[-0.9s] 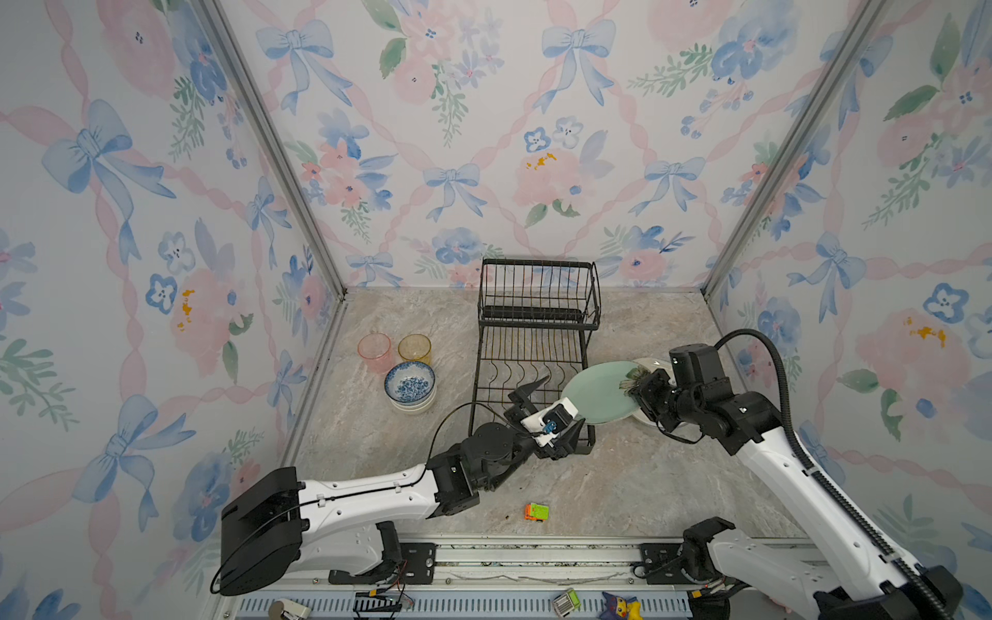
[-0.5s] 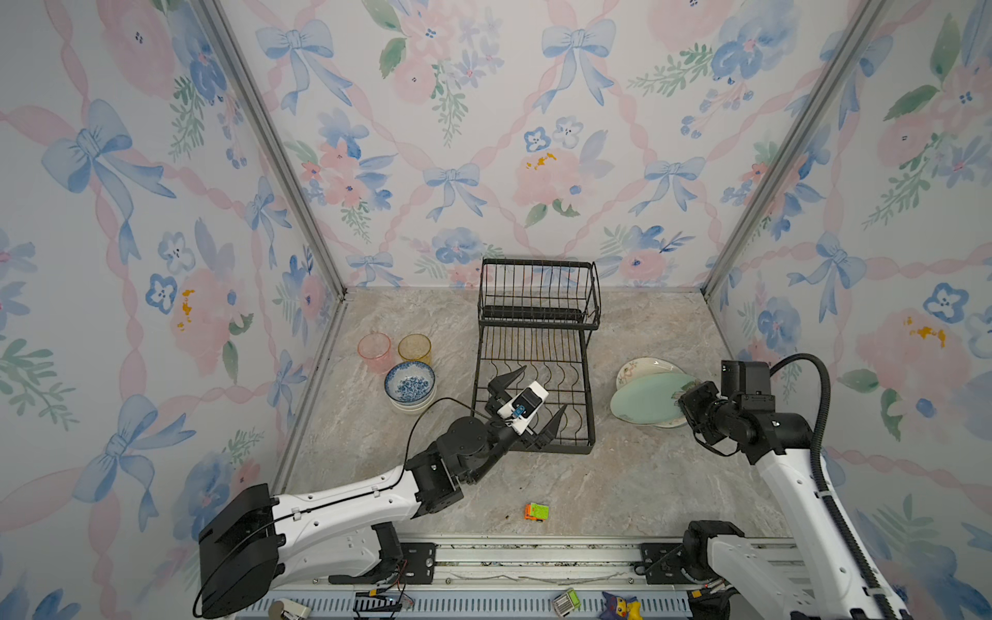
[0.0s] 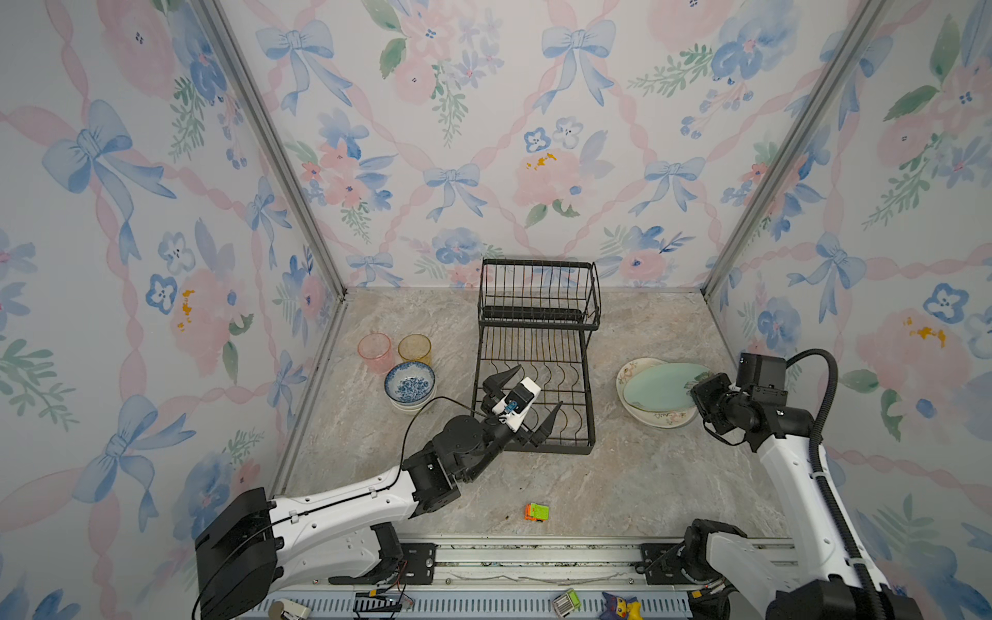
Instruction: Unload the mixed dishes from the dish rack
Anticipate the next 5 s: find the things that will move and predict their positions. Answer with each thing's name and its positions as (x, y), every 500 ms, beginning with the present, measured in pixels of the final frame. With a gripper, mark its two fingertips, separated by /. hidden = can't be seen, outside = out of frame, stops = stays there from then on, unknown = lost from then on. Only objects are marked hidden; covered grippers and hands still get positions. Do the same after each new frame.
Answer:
robot's left gripper: (522, 367)/(560, 402) (518, 367)/(556, 401) (513, 365)/(553, 398) (513, 365)/(553, 398) (511, 364)/(552, 396) (508, 363)/(549, 394) (500, 361)/(542, 389) (435, 345)/(483, 355) (367, 348)/(414, 341) (377, 375)/(420, 372) (379, 377)/(422, 375)
robot's right gripper: (694, 391)/(697, 397) (686, 380)/(689, 385) (677, 385)/(680, 390) (678, 385)/(680, 390) (678, 396)/(683, 404) (674, 395)/(688, 420) (672, 389)/(691, 420) (665, 349)/(699, 369) (675, 342)/(717, 357) (671, 349)/(714, 362) (661, 350)/(704, 359)

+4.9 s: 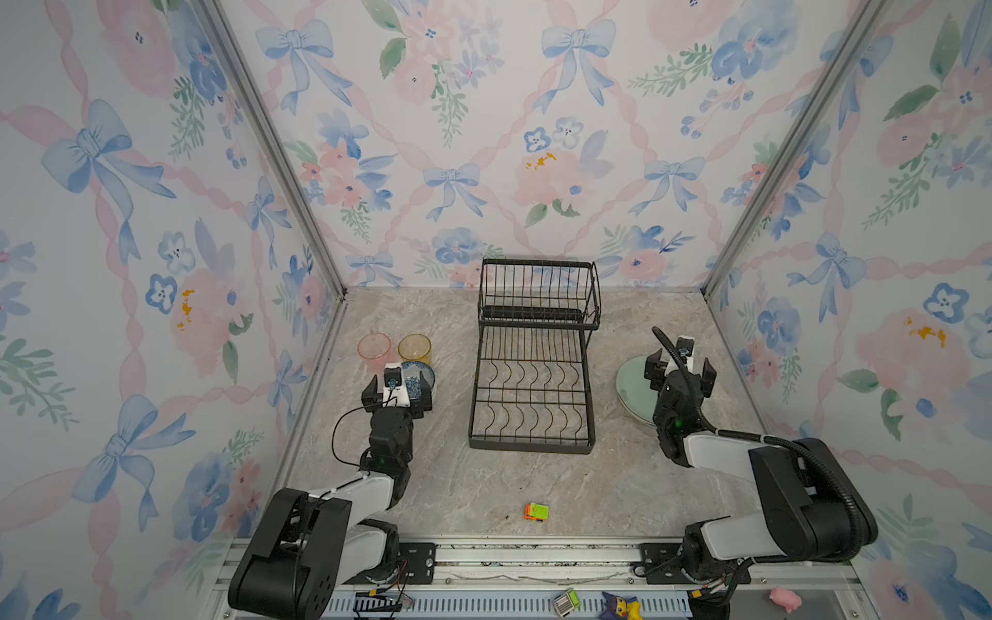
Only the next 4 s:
robot's right gripper: (661, 351)/(704, 360) (658, 350)/(702, 357) (651, 356)/(694, 360) (646, 371)/(687, 375) stops

